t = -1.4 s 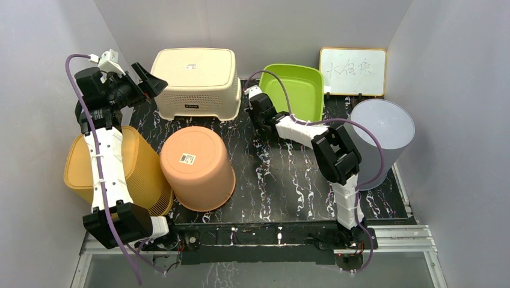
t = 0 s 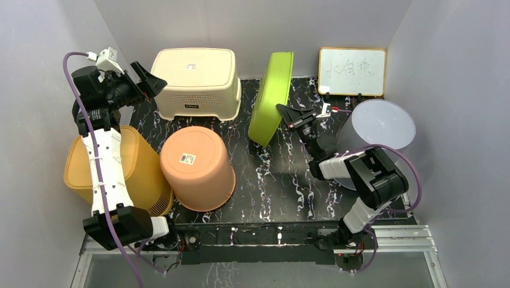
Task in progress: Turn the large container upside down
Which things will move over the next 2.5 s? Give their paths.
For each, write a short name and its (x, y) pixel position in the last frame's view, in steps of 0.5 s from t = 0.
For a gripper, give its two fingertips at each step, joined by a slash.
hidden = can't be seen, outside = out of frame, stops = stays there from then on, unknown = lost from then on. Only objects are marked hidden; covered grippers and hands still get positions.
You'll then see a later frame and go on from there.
green plastic tub: (271, 99) (275, 97) (281, 100) (284, 113) stops
robot's left gripper: (146, 90)/(165, 81) (147, 90)/(166, 82) (149, 94)/(167, 86) (149, 94)/(167, 86) (157, 98)/(177, 90) (158, 98)/(181, 91)
robot's right gripper: (278, 104)/(278, 105) (281, 108)/(282, 109) (283, 130)/(285, 133) (279, 150)/(286, 153) (243, 110)/(268, 108) (240, 112)/(264, 105)

